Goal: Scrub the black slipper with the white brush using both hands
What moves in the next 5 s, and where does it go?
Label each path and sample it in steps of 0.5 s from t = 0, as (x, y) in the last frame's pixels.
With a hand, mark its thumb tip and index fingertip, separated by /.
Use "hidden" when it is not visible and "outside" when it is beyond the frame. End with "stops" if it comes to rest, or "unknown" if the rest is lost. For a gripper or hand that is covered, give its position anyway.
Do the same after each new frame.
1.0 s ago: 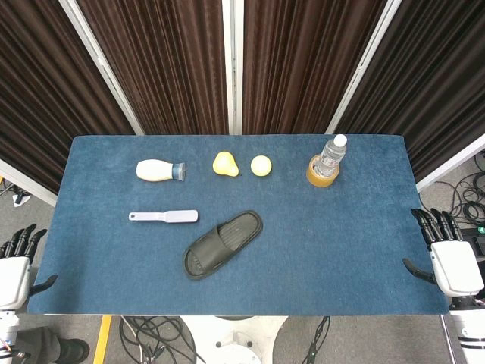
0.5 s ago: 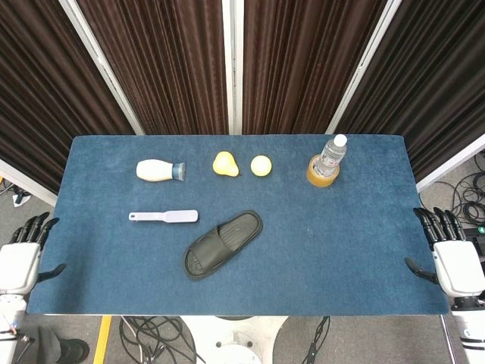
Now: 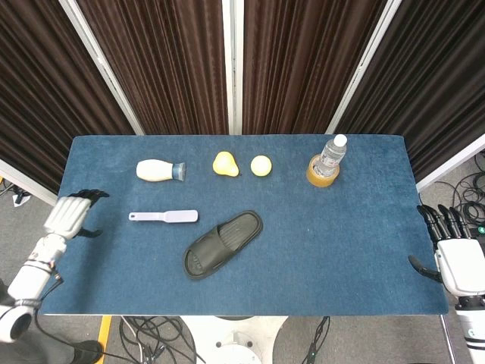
white brush: (164, 217) (164, 217) (164, 217) (164, 217) (166, 219) (165, 218) (165, 210) (167, 211) (171, 244) (176, 256) (176, 243)
left robot hand: (102, 232)/(109, 196) (133, 227)/(143, 200) (144, 230)/(153, 208) (150, 233)/(158, 211) (154, 237)/(161, 215) (154, 234)/(159, 214) (155, 223)/(158, 206) (160, 221)/(163, 205) (159, 250)/(167, 235) (163, 260)/(171, 246) (164, 248)/(171, 233)
right robot hand: (409, 256)/(417, 206) (411, 259)/(420, 208) (413, 260)/(422, 209) (414, 260)/(425, 210) (415, 261)/(426, 211) (416, 260)/(427, 211) (407, 261)/(415, 211) (361, 258)/(354, 211) (289, 249)/(264, 213) (253, 244)/(222, 215) (250, 240)/(223, 213)

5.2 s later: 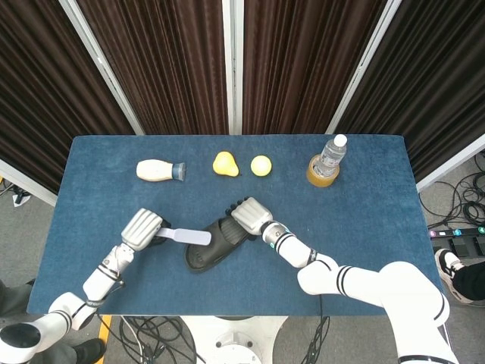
white brush: (175, 234) (181, 237) (185, 259) (178, 230) (181, 255) (179, 239) (181, 241) (178, 254) (161, 239) (151, 232) (151, 234)
left robot hand: (164, 240)/(170, 225) (171, 243)/(177, 230) (174, 262)/(181, 248) (169, 237)/(175, 224) (174, 261)/(180, 248) (170, 245)/(177, 232) (174, 248)/(179, 235) (170, 262)/(174, 249) (152, 251)/(155, 236) (145, 246)/(146, 212) (104, 251)/(96, 204)
right robot hand: (251, 239)/(226, 212) (249, 237)/(224, 210) (248, 237)/(223, 209) (249, 238)/(224, 210) (250, 237)/(225, 210) (249, 239)/(224, 211) (251, 237)/(226, 210) (251, 240)/(227, 212) (260, 231)/(233, 195) (293, 223)/(270, 178) (355, 232)/(349, 182)

